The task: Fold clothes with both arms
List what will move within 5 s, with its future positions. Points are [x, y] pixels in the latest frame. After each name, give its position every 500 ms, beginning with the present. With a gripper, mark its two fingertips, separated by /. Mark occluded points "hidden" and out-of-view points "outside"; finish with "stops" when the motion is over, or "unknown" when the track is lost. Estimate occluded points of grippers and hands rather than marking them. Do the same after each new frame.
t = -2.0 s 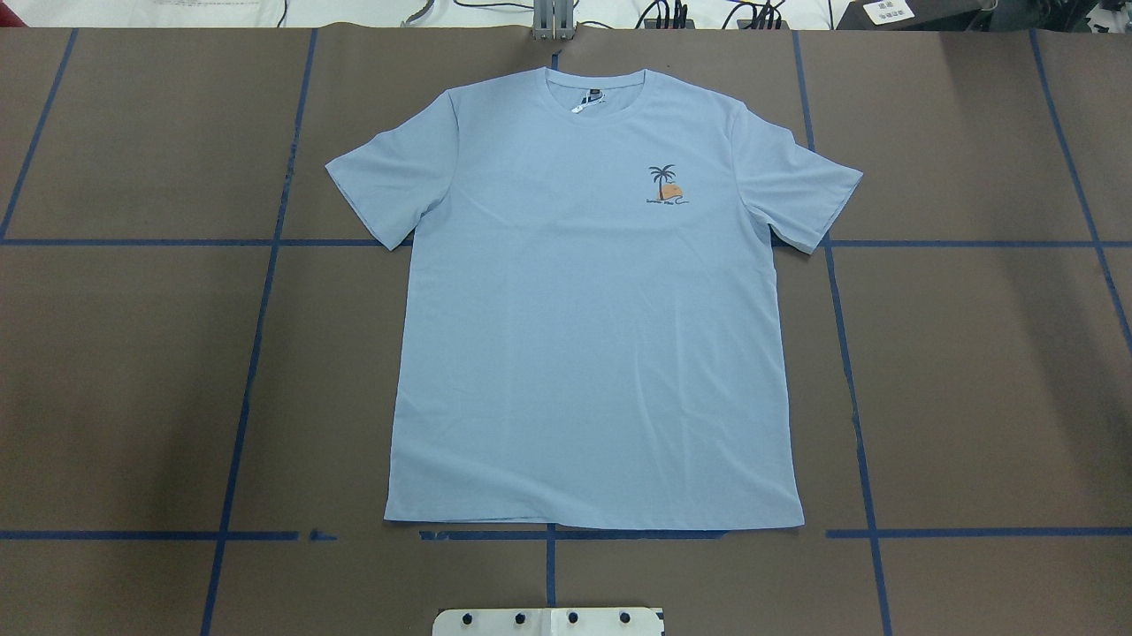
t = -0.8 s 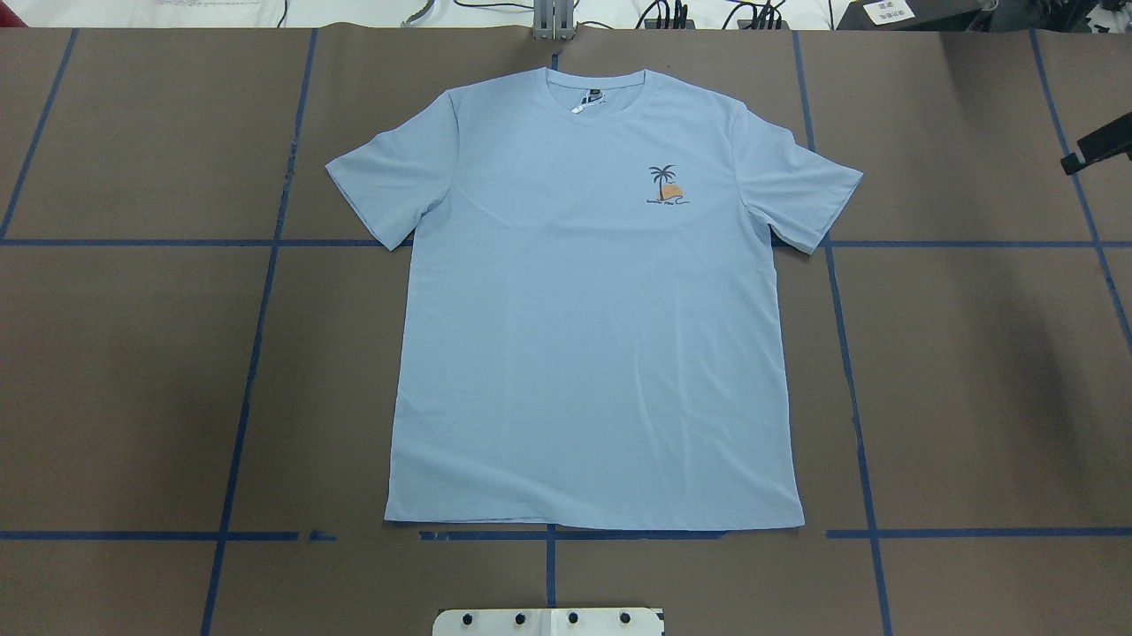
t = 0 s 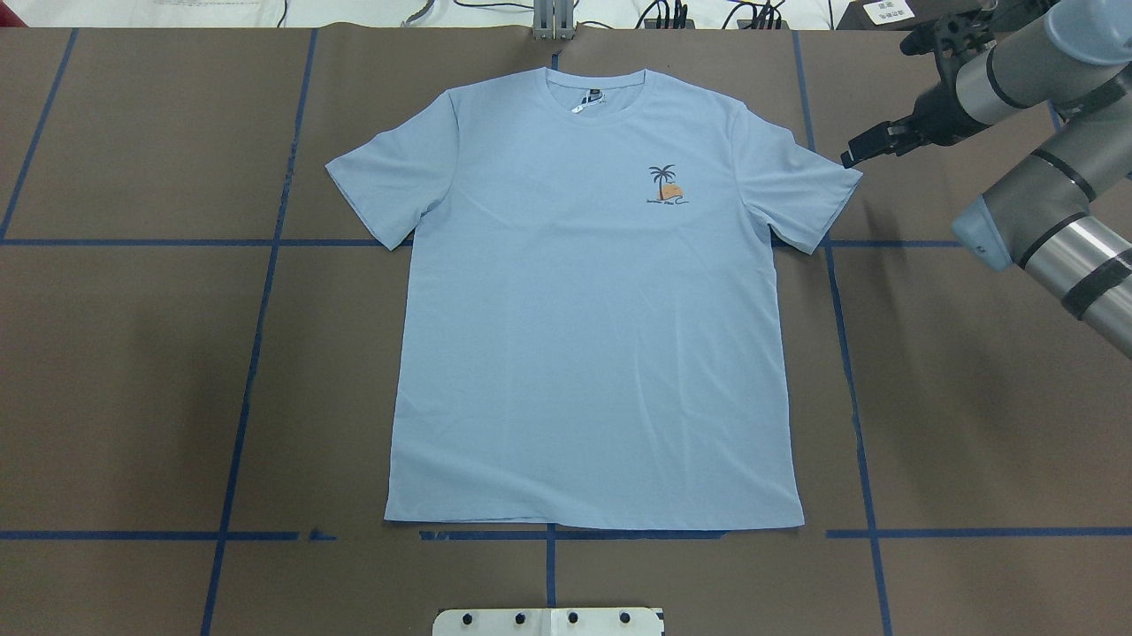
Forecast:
robot's left gripper: outside outside outside outside outside outside outside outside outside outside [142, 108]/[207, 108]
robot's right gripper: [845, 163]/[893, 151] [838, 174]/[886, 163] [828, 175]/[872, 165] [833, 182]/[867, 174] [846, 176]/[847, 175] [809, 155]/[809, 155] [712, 162]/[713, 162] [671, 147]/[671, 147] [664, 143]/[667, 142] [633, 143]/[682, 136] [684, 137]/[746, 134]

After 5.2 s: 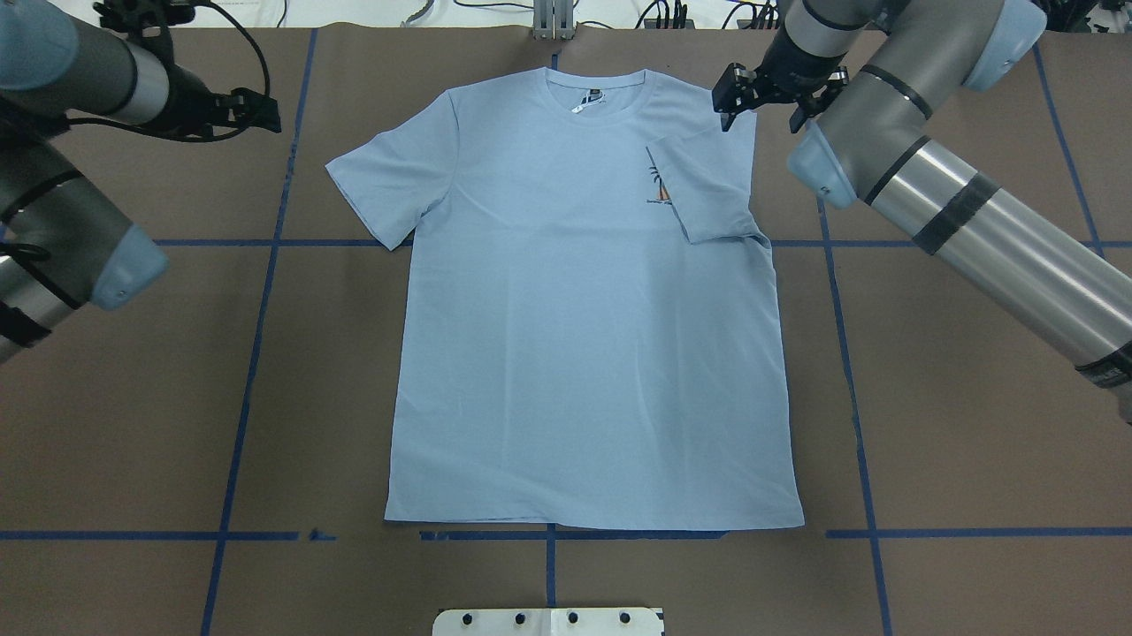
robot's left gripper: [218, 133]/[280, 128] [290, 167]/[346, 157] [312, 171]/[365, 164] [310, 167]/[360, 162] [323, 164]/[353, 161] [335, 163]/[347, 162] [367, 148]/[368, 148] [469, 134]/[470, 134] [529, 164]/[530, 164] [522, 162]/[550, 155] [486, 193]/[547, 180]
robot's right gripper: [726, 128]/[788, 129] [756, 124]/[818, 128] [753, 128]/[815, 131] [751, 130]/[813, 132] [751, 132]/[813, 134] [750, 133]/[812, 134] [750, 134]/[812, 136] [749, 136]/[811, 137] [750, 139]/[811, 140] [748, 140]/[810, 140] [747, 165]/[810, 166]

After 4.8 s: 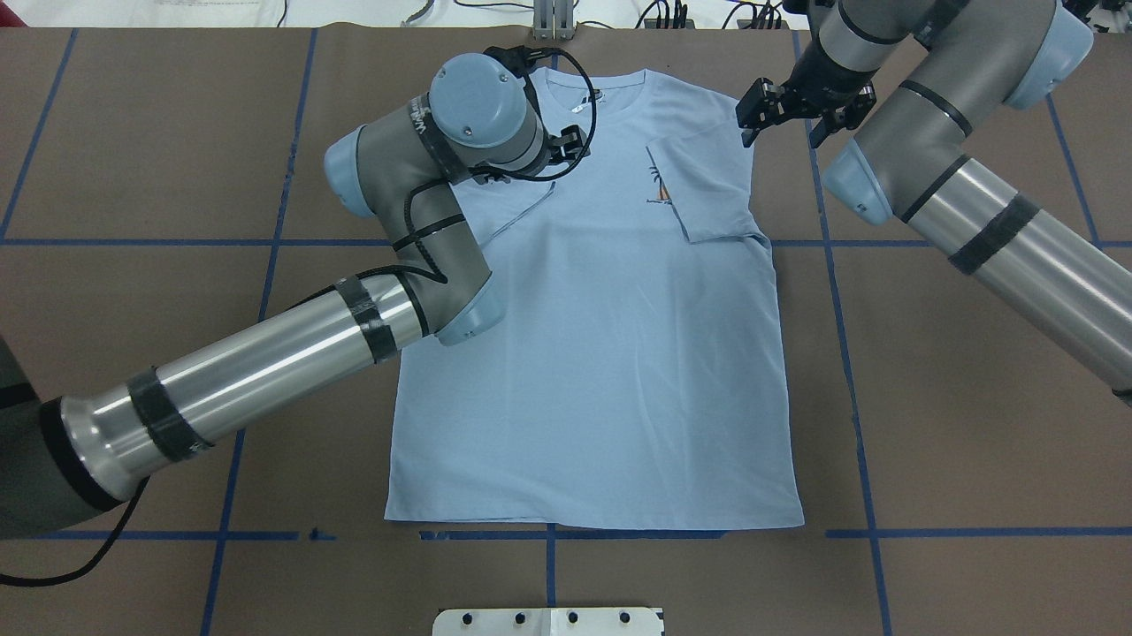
robot's left gripper: [510, 175]/[564, 161] [427, 221]/[492, 213] [358, 266]/[426, 260] [351, 273]/[419, 267] [352, 276]/[420, 271] [351, 277]/[419, 271] [351, 276]/[419, 271] [351, 278]/[419, 272] [386, 384]/[453, 371] [369, 493]/[435, 477] [355, 513]/[419, 498]
robot's right gripper: [746, 145]/[808, 146] [753, 226]/[817, 229] [778, 374]/[847, 377] [777, 469]/[845, 473] [763, 483]/[829, 486] [761, 496]/[827, 498] [765, 512]/[815, 512] [791, 516]/[793, 516] [798, 513]/[800, 513] [795, 511]/[796, 511] [791, 507]/[793, 507]

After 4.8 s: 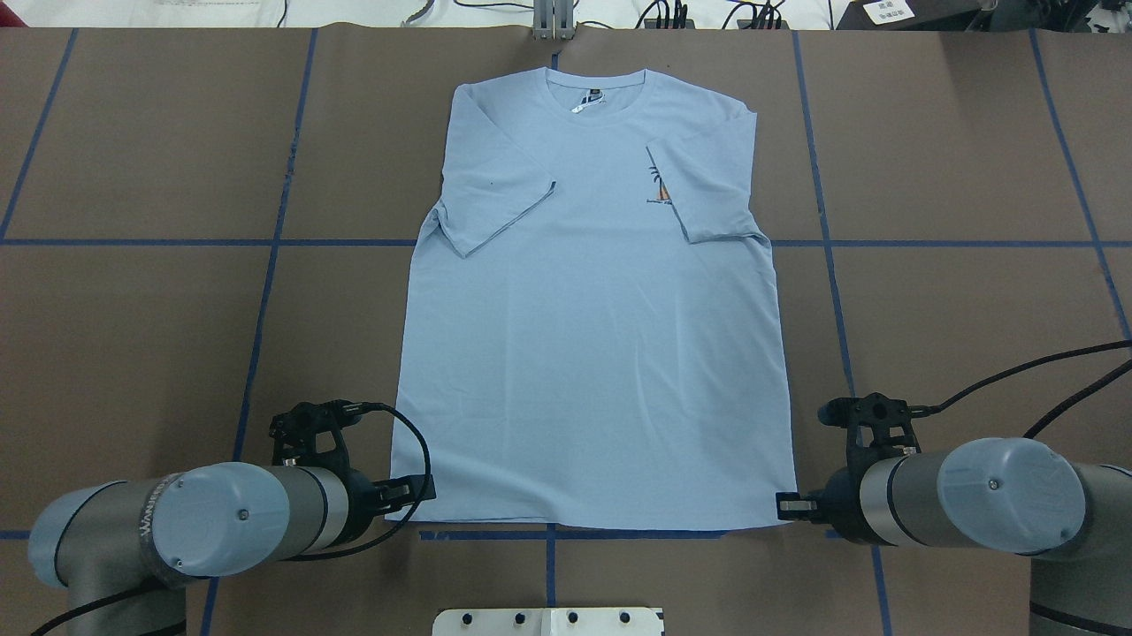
light blue t-shirt: [594, 307] [594, 307] [594, 307] [594, 307] [594, 307] [594, 307] [594, 307] [597, 307] [603, 325] [594, 384] [586, 418]
robot's left gripper: [358, 506]/[424, 490] [355, 521]/[419, 507] [366, 525]/[423, 512] [379, 523]/[424, 513] [376, 523]/[421, 514] [379, 523]/[418, 514] [393, 516]/[406, 514] [411, 507]/[413, 507] [402, 520]/[403, 520] [331, 588]/[333, 587] outside
robot's right gripper: [791, 509]/[793, 509] [793, 503]/[795, 503] [796, 502]/[798, 502] [797, 502]/[799, 502] [798, 501]/[800, 502] [799, 502]/[801, 502] [799, 502]/[801, 502] [799, 501]/[801, 501] [816, 520]/[818, 520] [841, 581]/[843, 581] outside

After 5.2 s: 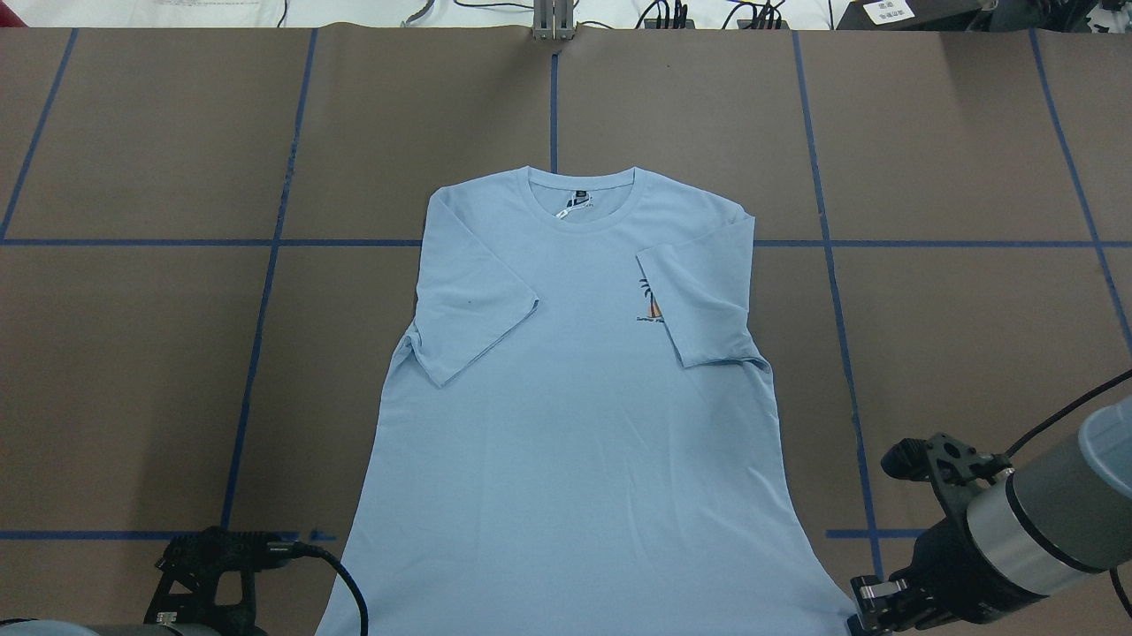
light blue t-shirt: [584, 426] [586, 380] [586, 341] [580, 319] [574, 297] [575, 288] stops
robot's left gripper: outside [335, 582]/[337, 581] [352, 411]/[354, 411] [342, 257]/[344, 257] [373, 192]/[374, 192] [381, 189]/[382, 189] [396, 183]/[397, 183] [400, 182]/[402, 182] [400, 183]/[401, 183] [398, 184]/[402, 183] [373, 184]/[424, 177]
robot's right gripper: [854, 631]/[856, 631] [837, 520]/[838, 520] [805, 382]/[807, 383] [766, 261]/[767, 262] [754, 199]/[756, 200] [761, 200]/[763, 201] [752, 195]/[753, 195] [744, 179]/[746, 180] [747, 175]/[748, 175] [745, 180]/[751, 183] [717, 171]/[767, 189]

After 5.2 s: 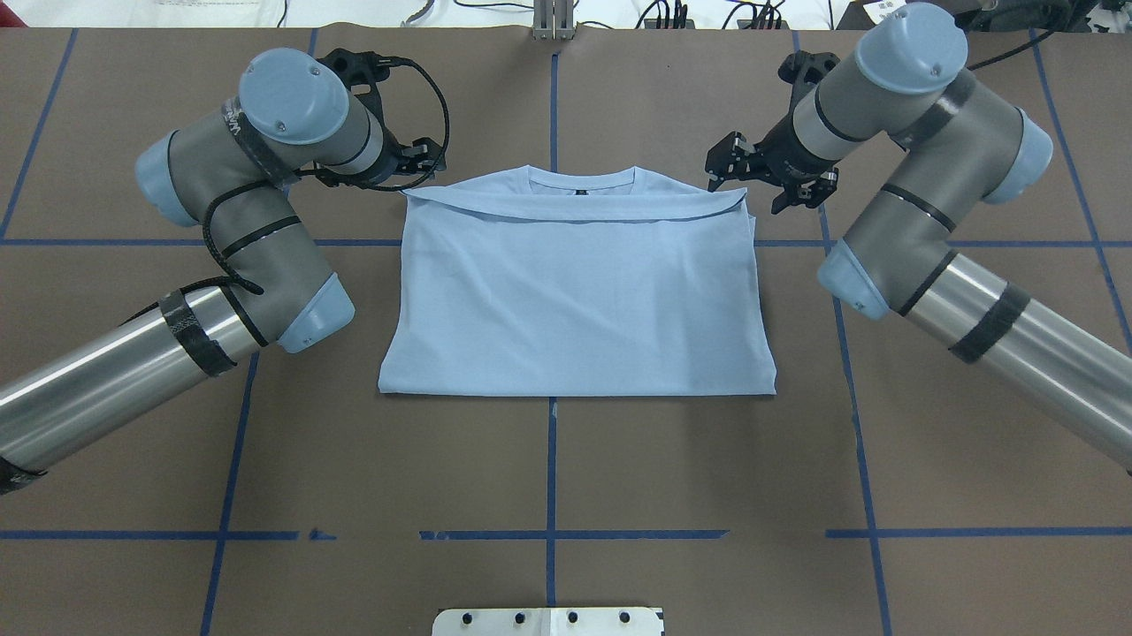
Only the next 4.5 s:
light blue t-shirt: [577, 288] [577, 288] [577, 288] [585, 297] [596, 308] [624, 361] [656, 433] [667, 461] stops
robot's left gripper: [368, 181]/[429, 173] [369, 177]/[431, 168] [372, 176]/[435, 166] [373, 175]/[436, 165] [372, 175]/[435, 165] [363, 179]/[426, 169] [361, 186]/[424, 174] [380, 227]/[444, 214] [418, 368]/[479, 341] [430, 445]/[486, 412]
robot's right gripper: [712, 194]/[770, 213] [721, 304]/[781, 321] [734, 353]/[794, 367] [743, 373]/[771, 378] [759, 391]/[760, 391] [777, 511]/[778, 511] outside outside [741, 524]/[810, 530] [734, 459]/[802, 470]

